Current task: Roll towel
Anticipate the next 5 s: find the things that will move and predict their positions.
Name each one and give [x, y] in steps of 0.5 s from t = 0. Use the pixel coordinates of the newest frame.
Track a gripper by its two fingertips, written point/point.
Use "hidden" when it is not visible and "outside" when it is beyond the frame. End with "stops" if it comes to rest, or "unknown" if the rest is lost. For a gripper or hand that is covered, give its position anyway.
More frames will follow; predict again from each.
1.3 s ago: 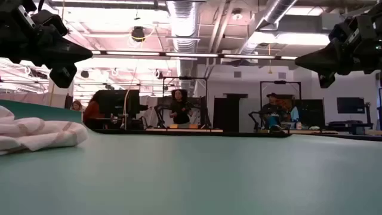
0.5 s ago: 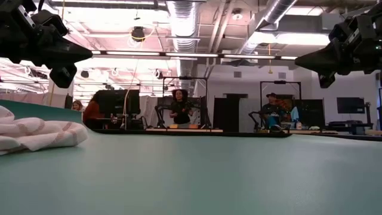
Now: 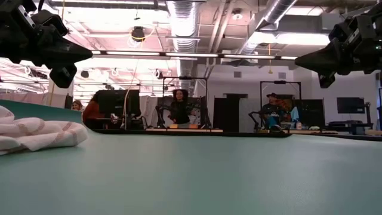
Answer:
white checkered towel: [36, 133] [36, 133] [36, 133] [36, 133] [36, 133] [36, 133] [36, 133] [36, 133] [43, 114] [52, 90] [90, 90]
robot's left gripper: [89, 54]/[89, 54] [94, 56]/[94, 56] [99, 57]/[99, 57] [98, 62]/[98, 62] [98, 34]/[98, 33] outside outside outside outside outside outside
robot's right gripper: [295, 64]/[294, 65] [295, 64]/[294, 65] [295, 62]/[294, 63] [294, 59]/[294, 60] [299, 22]/[298, 24] outside/[296, 10] [291, 8]/[287, 22] [290, 9]/[286, 24] [290, 11]/[286, 25] [285, 18]/[282, 32] [269, 18]/[265, 33]

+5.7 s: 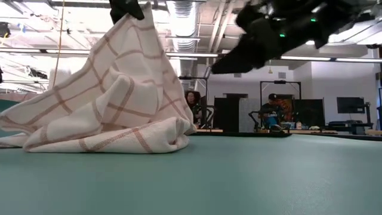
white checkered towel: [113, 98] [113, 98] [116, 98] [120, 97] [124, 97] [166, 87] [149, 94] [132, 101] [125, 103] stops
robot's left gripper: [144, 20]/[144, 20] [145, 22]/[145, 22] [144, 20]/[144, 20] [113, 14]/[113, 14] [98, 16]/[98, 16] [103, 4]/[103, 4] [101, 4]/[101, 4] [95, 8]/[95, 8] stops
robot's right gripper: [210, 68]/[210, 71] [176, 92]/[180, 94] [182, 111]/[182, 111] [185, 107]/[185, 108] [190, 77]/[190, 77] [213, 27]/[214, 28] [256, 65]/[257, 66] [259, 89]/[262, 90] [238, 112]/[236, 112] [235, 129]/[234, 125] [231, 127]/[231, 125]

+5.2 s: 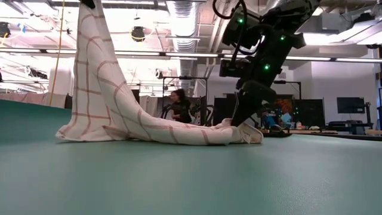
white checkered towel: [125, 103] [142, 97] [159, 90] [175, 89] [187, 94] [184, 111] [187, 119] [203, 126] [211, 133] [203, 136] [198, 139]
robot's left gripper: [95, 7]/[95, 7] [102, 5]/[102, 5] outside outside [106, 1]/[106, 1] [63, 22]/[63, 22] [31, 13]/[21, 4] [46, 22]/[30, 13] [140, 31]/[138, 28] [164, 77]/[161, 75] [177, 87]/[175, 86]
robot's right gripper: [231, 127]/[231, 126] [217, 44]/[217, 44] [253, 21]/[253, 21] outside [275, 1]/[275, 1] [300, 25]/[300, 25] [319, 38]/[319, 38] [369, 52]/[368, 52] outside outside outside

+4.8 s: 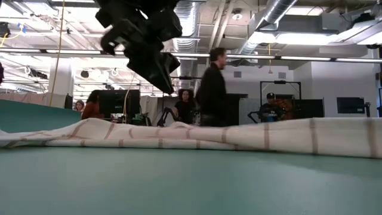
white checkered towel: [203, 137] [193, 140] [193, 140] [193, 140] [193, 140] [194, 137] [197, 127] [199, 118] [197, 117] [194, 115] [184, 113]
robot's left gripper: [172, 93]/[170, 92] [161, 86]/[158, 83] [167, 100]/[163, 100] [165, 130]/[161, 131] [167, 134]/[162, 136] [160, 137]/[160, 137] [187, 91]/[187, 91] [197, 65]/[197, 65] [193, 70]/[193, 70] [189, 68]/[189, 68] [180, 51]/[180, 51]
robot's right gripper: outside outside outside outside outside outside outside [306, 84]/[306, 88] [273, 101]/[278, 107] [208, 108]/[214, 113] [170, 112]/[179, 118]

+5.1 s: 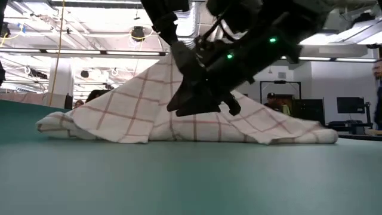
white checkered towel: [180, 113] [174, 112] [174, 112] [174, 112] [174, 112] [184, 114] [191, 117] stops
robot's right gripper: [167, 107]/[177, 113] [140, 124]/[151, 127] [147, 130]/[157, 133] [138, 138]/[149, 141] [144, 146]/[148, 147] [172, 143]/[172, 143] [247, 137]/[247, 137] [268, 138]/[269, 137] [261, 128]/[268, 123] [286, 123]/[291, 119] [262, 132]/[265, 128]

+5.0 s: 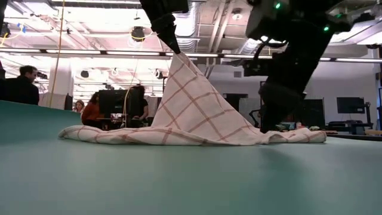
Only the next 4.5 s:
robot's right gripper: [262, 132]/[265, 128] [267, 147]/[269, 143] [256, 141]/[257, 138] [252, 126]/[255, 126] [257, 135]/[263, 133] [257, 137]/[262, 134] [257, 149]/[262, 145] [257, 140]/[257, 140] [242, 135]/[243, 135] [237, 136]/[242, 136]

